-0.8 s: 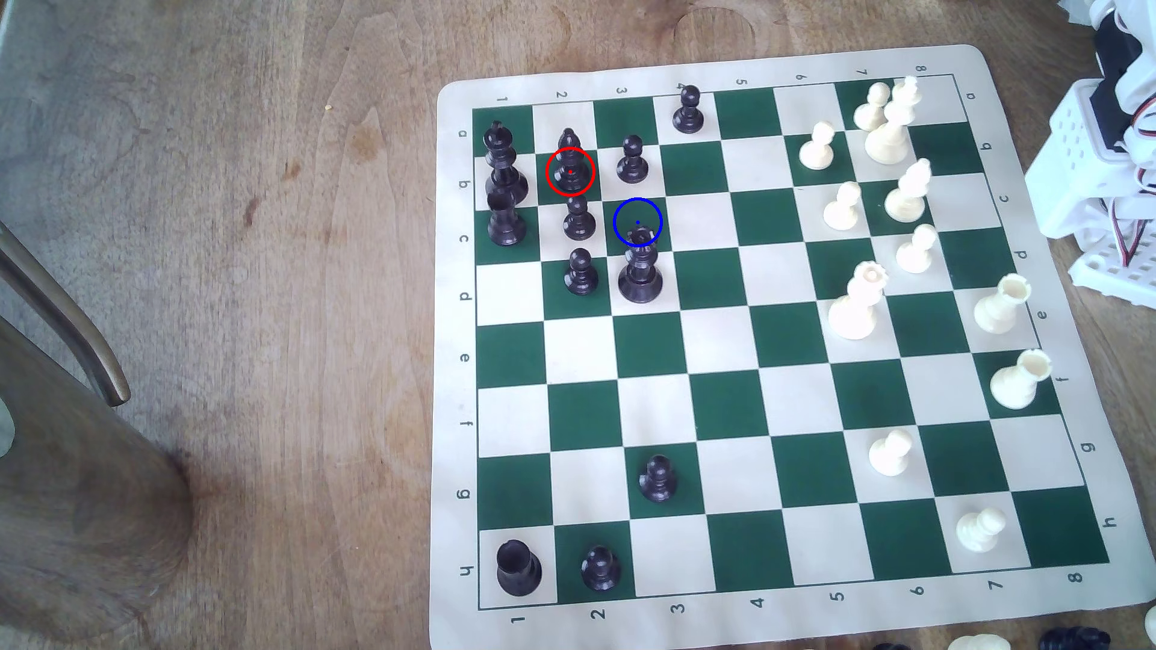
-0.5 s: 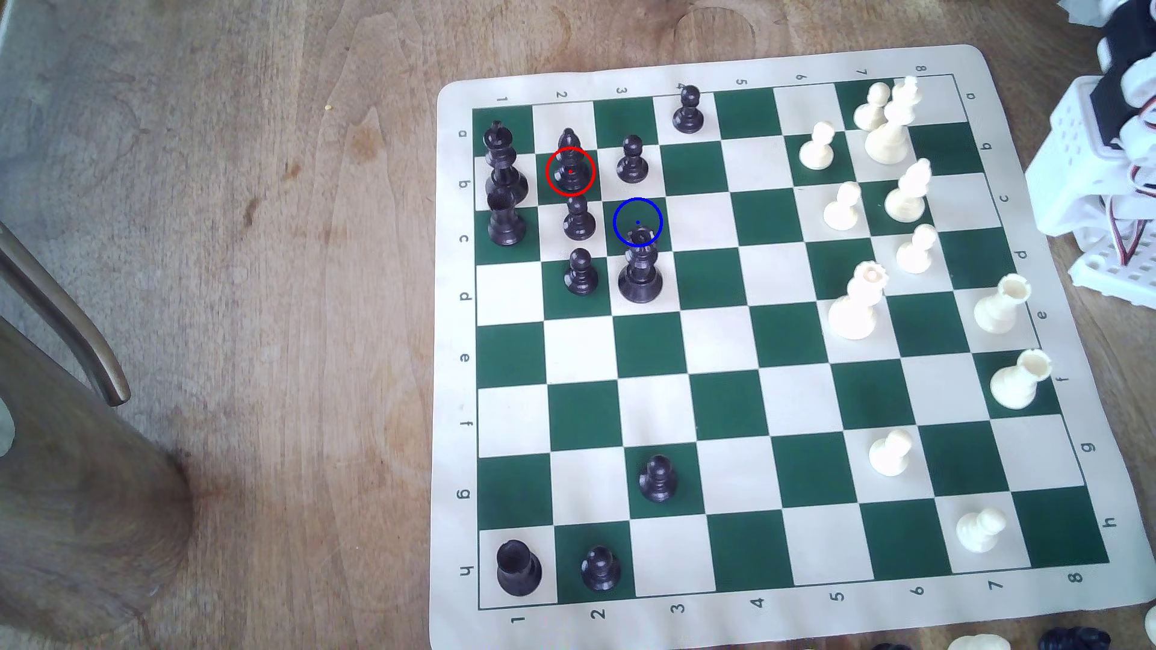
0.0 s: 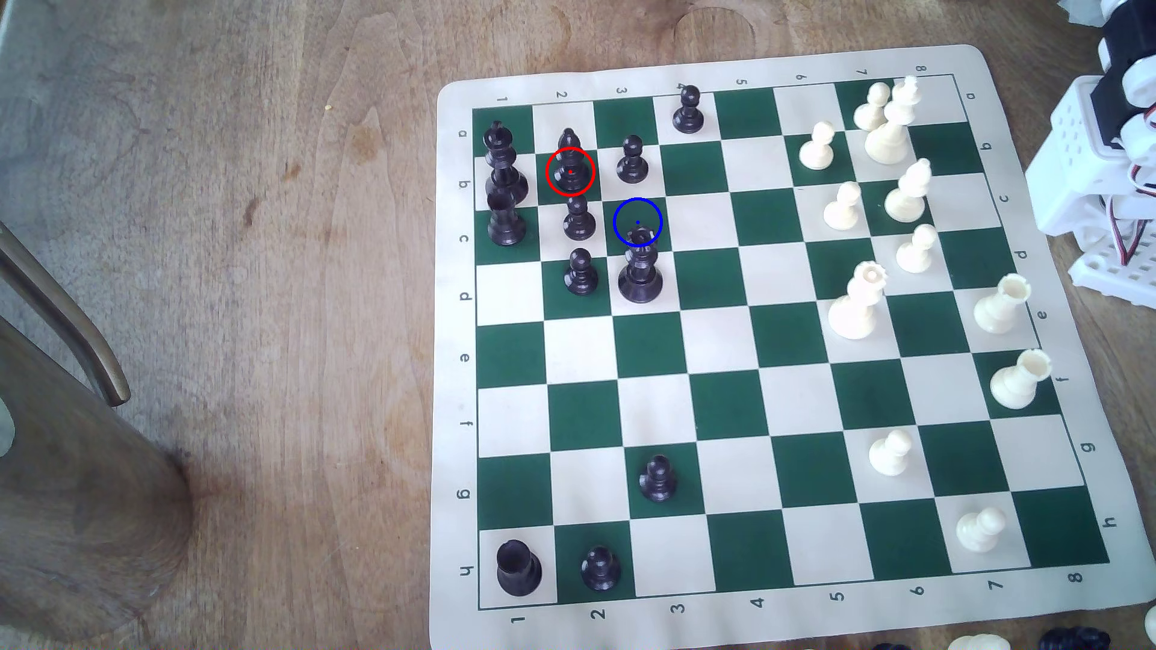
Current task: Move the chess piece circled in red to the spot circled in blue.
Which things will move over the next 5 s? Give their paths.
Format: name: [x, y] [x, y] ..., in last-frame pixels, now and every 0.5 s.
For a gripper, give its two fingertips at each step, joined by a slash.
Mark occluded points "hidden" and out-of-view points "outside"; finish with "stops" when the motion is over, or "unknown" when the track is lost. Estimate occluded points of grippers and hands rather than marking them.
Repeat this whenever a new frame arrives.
gripper: outside outside [708, 23]/[710, 9] [738, 20]/[740, 8] [770, 59]/[771, 46] [614, 85]/[623, 53] [567, 120]/[575, 99] [557, 144]/[566, 122] [548, 150]/[557, 129] [553, 165]/[561, 146] [559, 169]/[564, 157]

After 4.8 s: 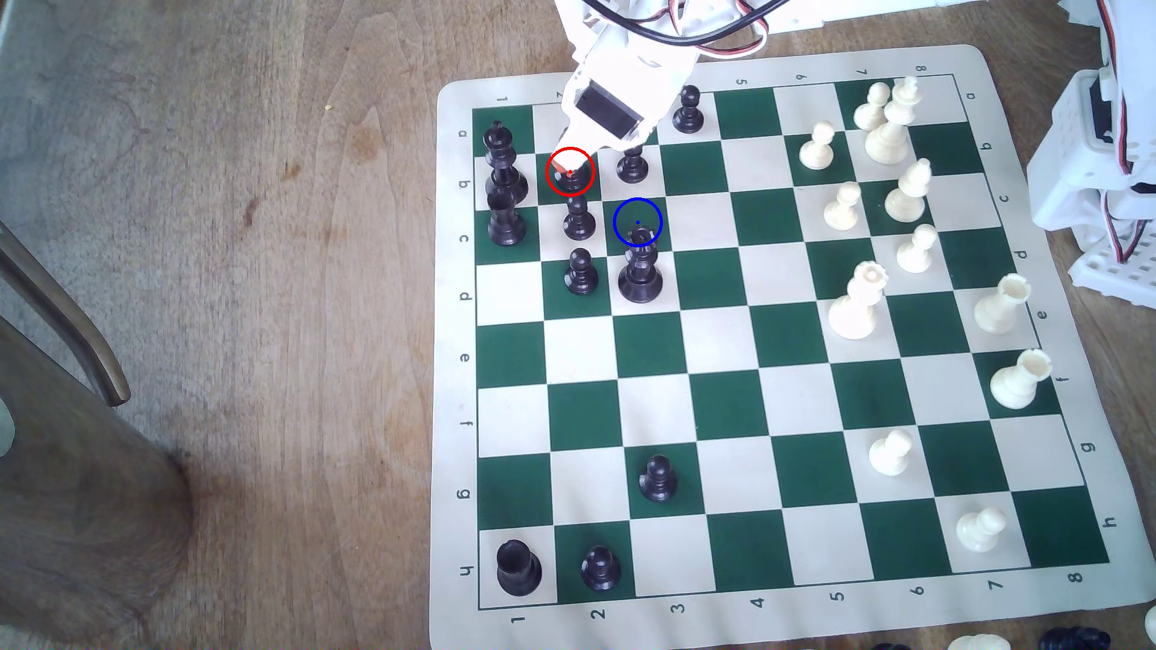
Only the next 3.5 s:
black chess bishop: [571, 164] [598, 166] [626, 168] [654, 170] [640, 200] [638, 210] stops
gripper: [558, 168]/[565, 152] [559, 165]/[563, 155] [594, 128]/[598, 118] [640, 178]/[642, 167] [624, 194]/[626, 183] [620, 203]/[622, 193] [625, 215]/[626, 204] [622, 215]/[624, 203]

